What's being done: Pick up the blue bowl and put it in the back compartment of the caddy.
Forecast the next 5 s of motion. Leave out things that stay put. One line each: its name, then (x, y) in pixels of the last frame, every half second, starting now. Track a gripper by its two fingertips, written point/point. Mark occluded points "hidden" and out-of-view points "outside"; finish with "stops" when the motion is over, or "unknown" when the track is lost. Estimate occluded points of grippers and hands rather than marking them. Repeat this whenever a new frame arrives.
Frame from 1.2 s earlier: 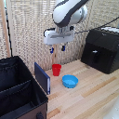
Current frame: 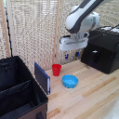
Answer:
blue bowl: (70, 81) (70, 81) (70, 81) (70, 81) (70, 81) (71, 81) (70, 74) (67, 63) (61, 49) (50, 46) (38, 42)
gripper: (77, 56)/(68, 58) (81, 61)/(72, 63) (82, 69)/(74, 71) (83, 75)/(75, 78) (82, 80)/(75, 82) (80, 81)/(78, 82) (78, 73)/(78, 73) (73, 63)/(73, 63) (67, 50)/(67, 50) (61, 35)/(61, 35) (50, 33)/(50, 33)

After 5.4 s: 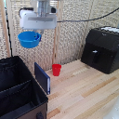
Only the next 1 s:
blue bowl: (29, 39) (13, 51) (0, 63)
gripper: (39, 40)/(38, 40) (23, 50)/(23, 50) (8, 62)/(8, 62)

